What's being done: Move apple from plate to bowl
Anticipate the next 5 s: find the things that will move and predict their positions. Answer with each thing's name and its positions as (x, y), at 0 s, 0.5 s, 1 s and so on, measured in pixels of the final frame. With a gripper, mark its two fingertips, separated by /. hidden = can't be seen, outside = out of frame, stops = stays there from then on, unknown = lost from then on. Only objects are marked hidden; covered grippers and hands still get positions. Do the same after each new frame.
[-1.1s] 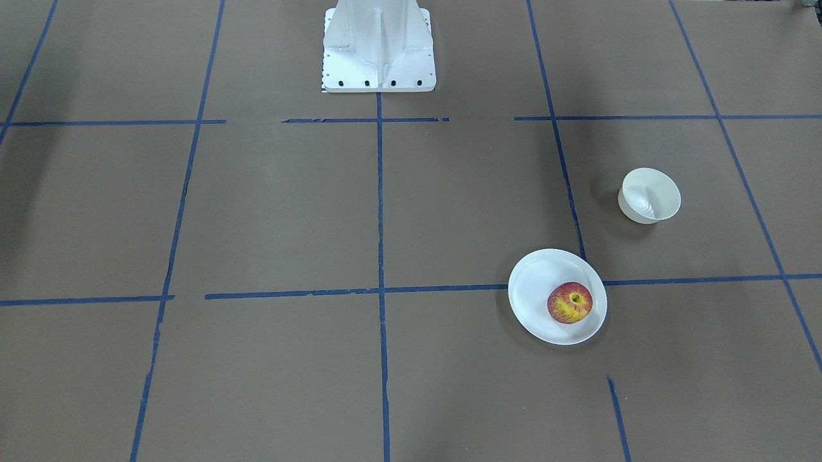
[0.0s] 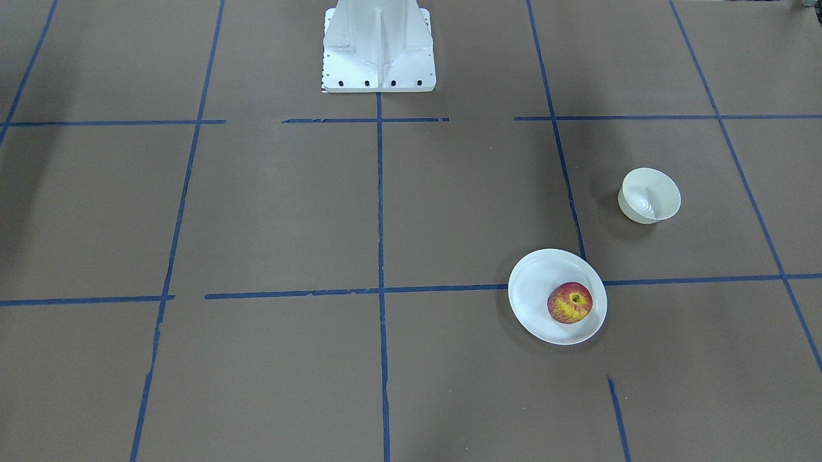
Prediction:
red-yellow apple: (569, 303) (569, 303) (569, 303) (569, 303) (569, 303) (570, 303) (589, 301) (614, 284) (647, 247) (679, 209) (678, 195)
robot's left gripper: outside outside/(781, 226) (686, 289)/(634, 289) (621, 309)/(573, 315) (595, 300)/(550, 306) (589, 299)/(546, 304) (591, 304)/(558, 309) (638, 276)/(604, 279) (699, 209)/(663, 208) (712, 196)/(680, 199) (680, 196)/(650, 200)

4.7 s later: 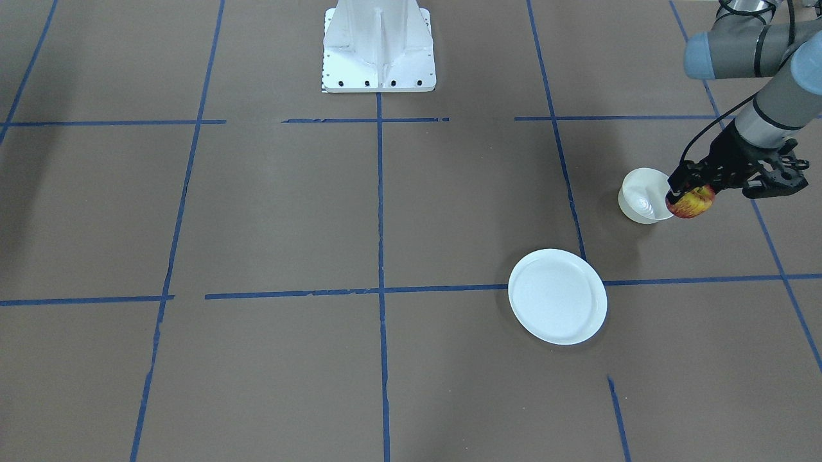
red-yellow apple: (690, 198) (673, 194) (657, 190) (645, 187) stops
robot's left gripper: (701, 197)/(670, 200) (675, 193)/(646, 197) (664, 191)/(635, 194) (669, 188)/(631, 192) (707, 194)/(663, 192) outside/(807, 171) outside outside stops

